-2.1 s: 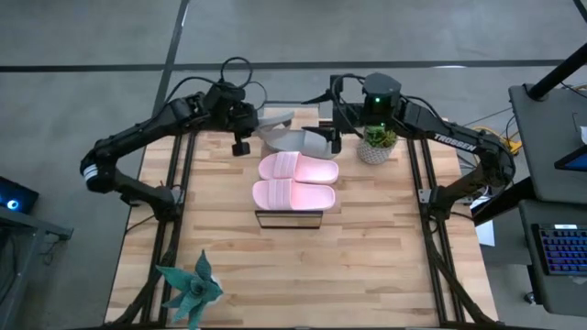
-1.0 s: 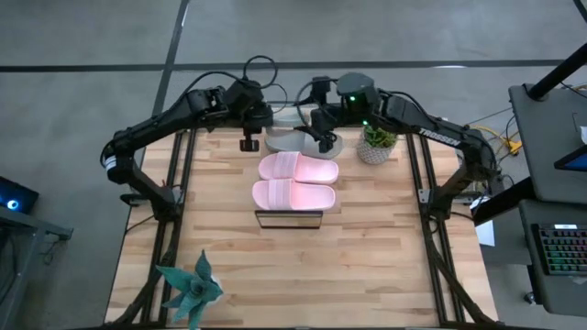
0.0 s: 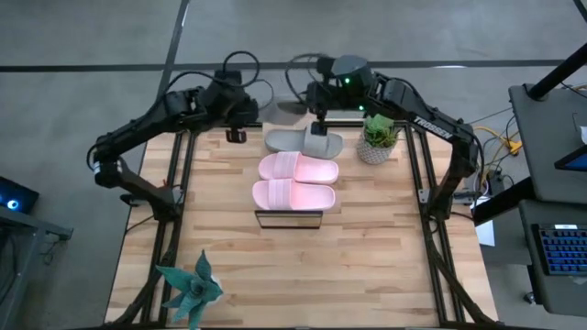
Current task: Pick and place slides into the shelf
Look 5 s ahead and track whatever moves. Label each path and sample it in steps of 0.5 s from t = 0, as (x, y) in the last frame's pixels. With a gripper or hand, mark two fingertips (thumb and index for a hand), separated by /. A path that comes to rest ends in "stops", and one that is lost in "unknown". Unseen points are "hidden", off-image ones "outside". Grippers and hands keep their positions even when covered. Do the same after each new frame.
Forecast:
gray slide sandal: (284, 108) (283, 95) (282, 82) (280, 85) (280, 88) (283, 91) (270, 117) (264, 143) (266, 154) stops
robot's left gripper: (250, 97)/(250, 108) (259, 96)/(260, 105) (267, 96)/(267, 98) (267, 88)/(267, 90) (279, 87)/(279, 88) (279, 85)/(279, 85) (264, 98)/(264, 98) (264, 121)/(264, 121) (269, 133)/(269, 133) (275, 135)/(275, 135) (275, 136)/(275, 136)
robot's right gripper: (296, 99)/(296, 98) (302, 76)/(302, 74) (303, 71)/(303, 70) (302, 75)/(302, 74) (299, 80)/(299, 79) (302, 82)/(303, 75) (320, 85)/(320, 72) (331, 142)/(327, 133) (322, 146)/(315, 137) (312, 150)/(304, 140) (307, 148)/(306, 147)

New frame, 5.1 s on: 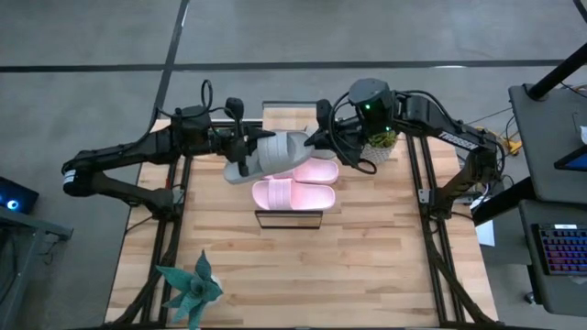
gray slide sandal: (268, 156) (275, 139) (283, 122) (290, 105) (291, 106) (292, 107) (294, 110) (296, 113) stops
human hand: outside outside outside (382, 324)/(367, 313) (379, 309)/(365, 299) (378, 297)/(364, 286) (382, 296)/(371, 283) (389, 300)/(380, 283) (396, 307)/(387, 290) outside outside
robot's left gripper: (275, 136)/(275, 136) (252, 116)/(255, 130) (229, 108)/(236, 127) (236, 108)/(243, 125) (240, 106)/(247, 123) (245, 109)/(251, 126) stops
robot's right gripper: (305, 147)/(305, 146) (303, 135)/(302, 134) (310, 108)/(309, 108) (321, 98)/(321, 98) (319, 97)/(319, 97) (324, 102)/(323, 100) (327, 104)/(325, 97) (333, 107)/(332, 94) (337, 105)/(337, 91) (323, 102)/(326, 94) (322, 110)/(322, 110)

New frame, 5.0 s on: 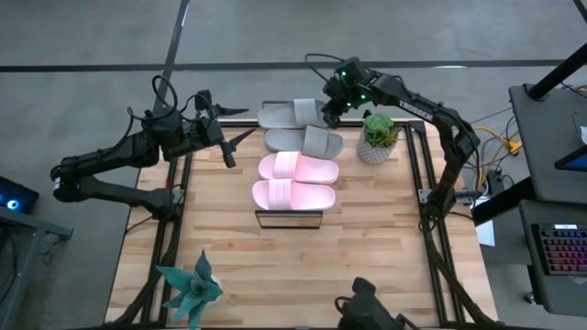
robot's left gripper: (249, 110)/(255, 127) (249, 110)/(255, 127) (248, 109)/(254, 126) (247, 108)/(254, 124) (247, 108)/(254, 124) (248, 115)/(253, 131) (242, 160)/(242, 162) (221, 172)/(221, 172) (226, 181)/(226, 181) (231, 187)/(231, 187) (231, 185)/(231, 185)
robot's right gripper: (322, 110)/(322, 110) (326, 115)/(326, 115) (307, 99)/(307, 98) (302, 107)/(302, 107) (306, 102)/(306, 102) (308, 90)/(308, 90) (318, 119)/(318, 119) (322, 131)/(322, 131) (322, 134)/(322, 134) (332, 155)/(332, 155) (353, 174)/(353, 173)

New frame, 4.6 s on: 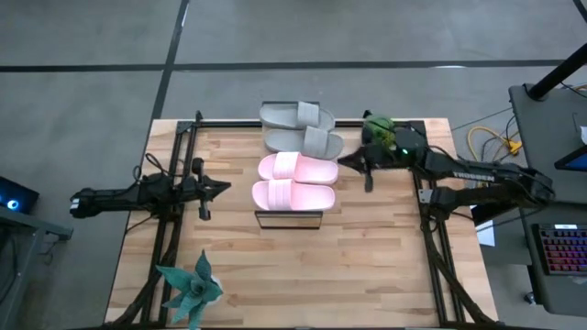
robot's right gripper: (336, 159)/(336, 159) (357, 177)/(357, 177) (374, 186)/(374, 185) (372, 188)/(372, 187) stops

